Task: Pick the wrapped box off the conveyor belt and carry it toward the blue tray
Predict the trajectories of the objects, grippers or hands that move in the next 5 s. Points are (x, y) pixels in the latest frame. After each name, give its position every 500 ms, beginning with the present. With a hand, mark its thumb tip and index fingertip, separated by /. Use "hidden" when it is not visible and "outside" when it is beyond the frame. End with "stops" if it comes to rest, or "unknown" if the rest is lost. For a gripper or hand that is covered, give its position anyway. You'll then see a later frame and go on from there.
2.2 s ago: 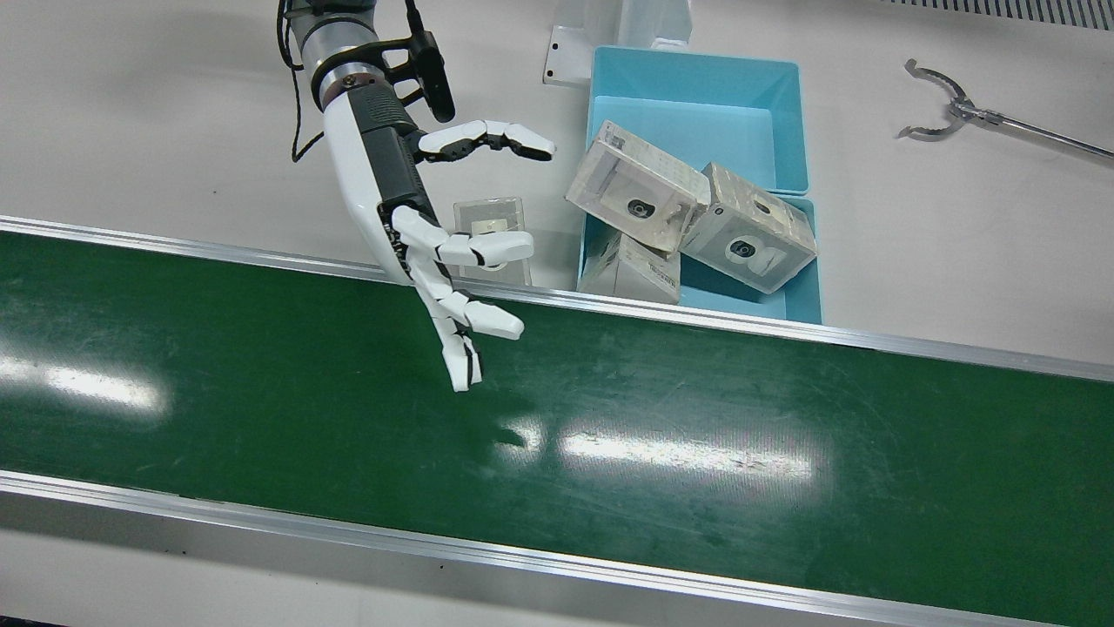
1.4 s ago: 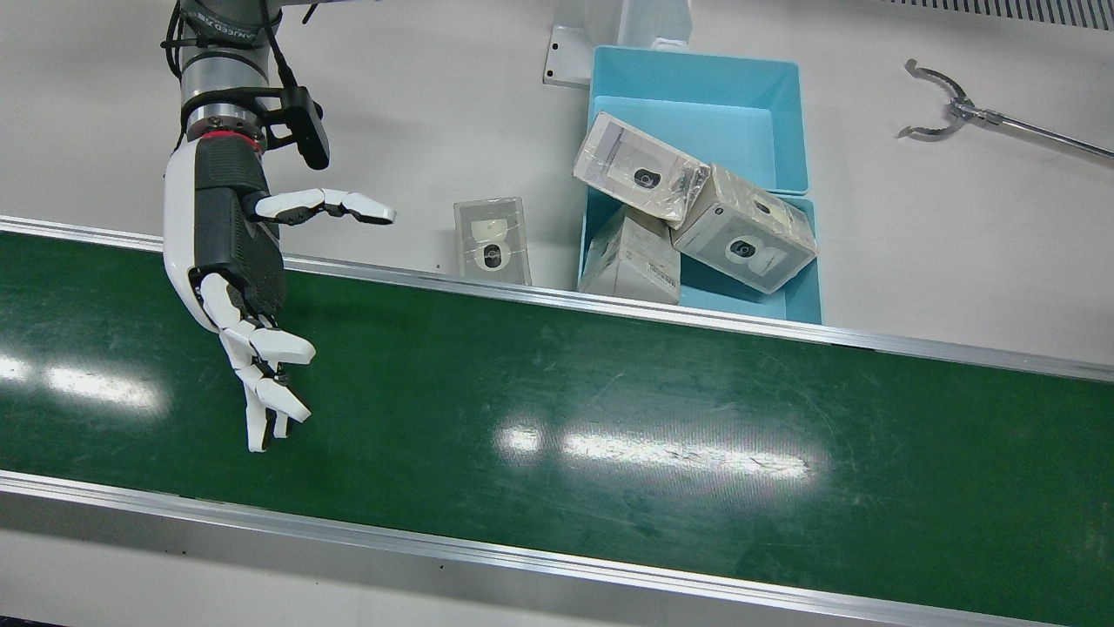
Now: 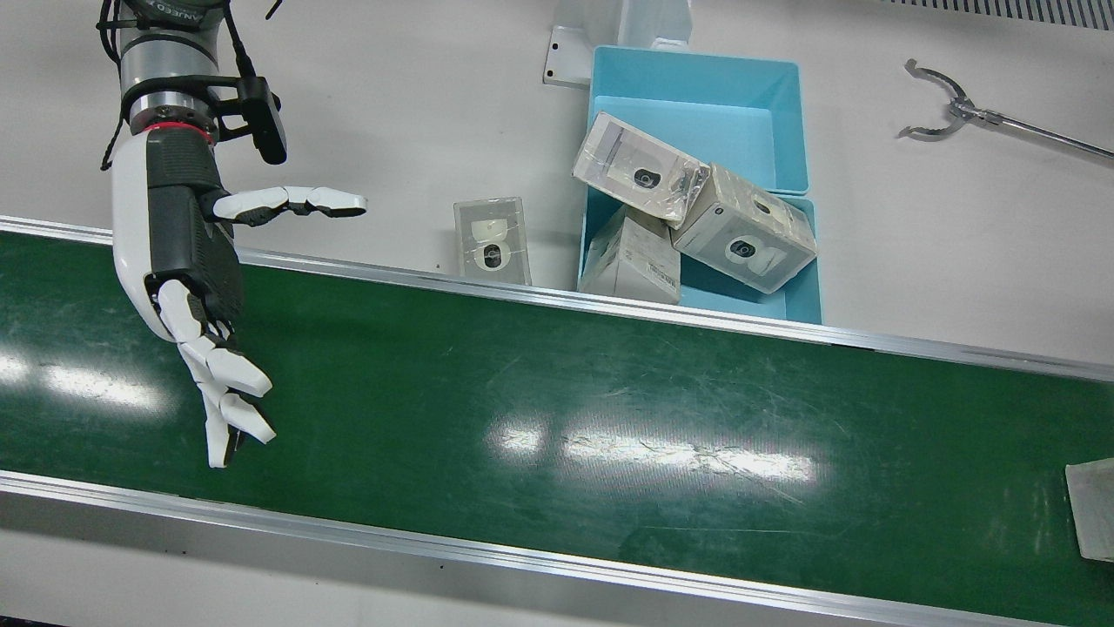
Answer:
large plastic-wrapped white box: (1112, 503) (1112, 497) (1112, 491) (1074, 484) (1035, 478) (995, 471) (952, 464) (908, 457) (864, 450) (820, 444) (774, 438)
white five-fingered robot hand: (366, 204)/(270, 387) (351, 217)/(255, 393) (336, 230)/(241, 399) (338, 232)/(248, 394) (344, 233)/(260, 390) (350, 234)/(271, 385) (354, 235)/(280, 383) (360, 234)/(276, 400) (365, 234)/(272, 417) (371, 234)/(269, 432) (372, 236)/(277, 428)

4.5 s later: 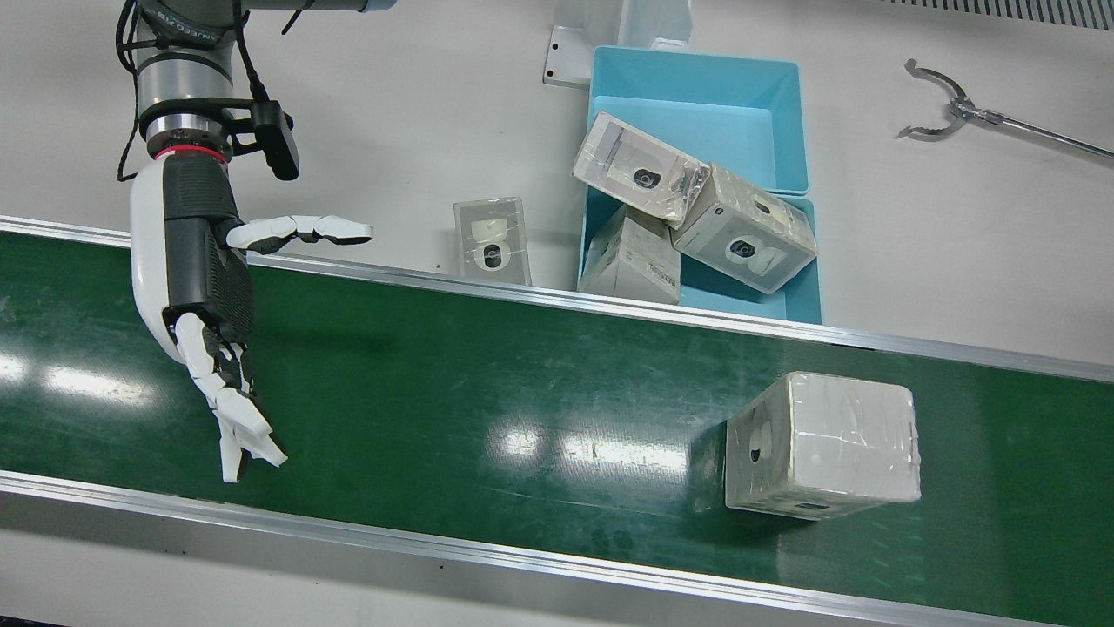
large plastic-wrapped white box: (823, 444) (778, 438) (732, 432) (686, 426) (639, 419) (591, 412) (543, 406) (495, 399) (448, 393) (419, 384) (389, 376)
white five-fingered robot hand: (371, 233)/(268, 432) (372, 236)/(277, 428) (373, 239)/(285, 424) (379, 245)/(296, 428) (394, 261)/(314, 445) (408, 278)/(334, 460) (416, 284)/(347, 460) (423, 290)/(361, 461) (430, 296)/(373, 460) (429, 301)/(382, 446) (428, 306)/(390, 432)

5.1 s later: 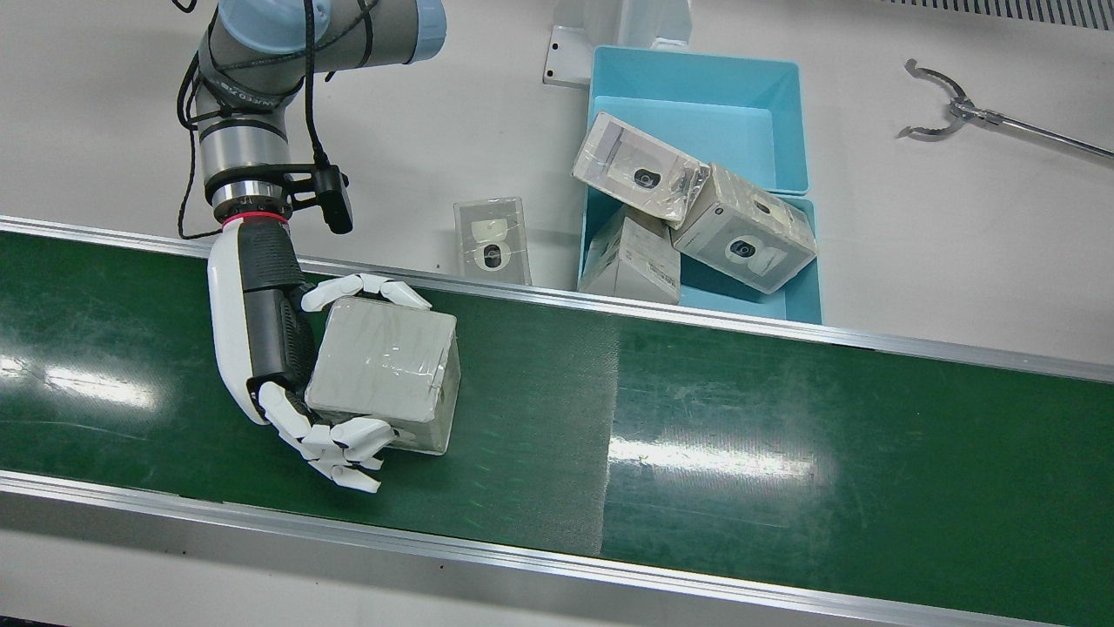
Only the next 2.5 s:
large plastic-wrapped white box: (385, 374) (476, 295) (567, 216) (647, 151) (663, 155) (674, 159)
white five-fingered robot hand: (428, 307)/(392, 430) (505, 224)/(485, 343) (581, 142)/(578, 256) (650, 75)/(661, 183) (675, 85)/(688, 186) (691, 92)/(707, 188)

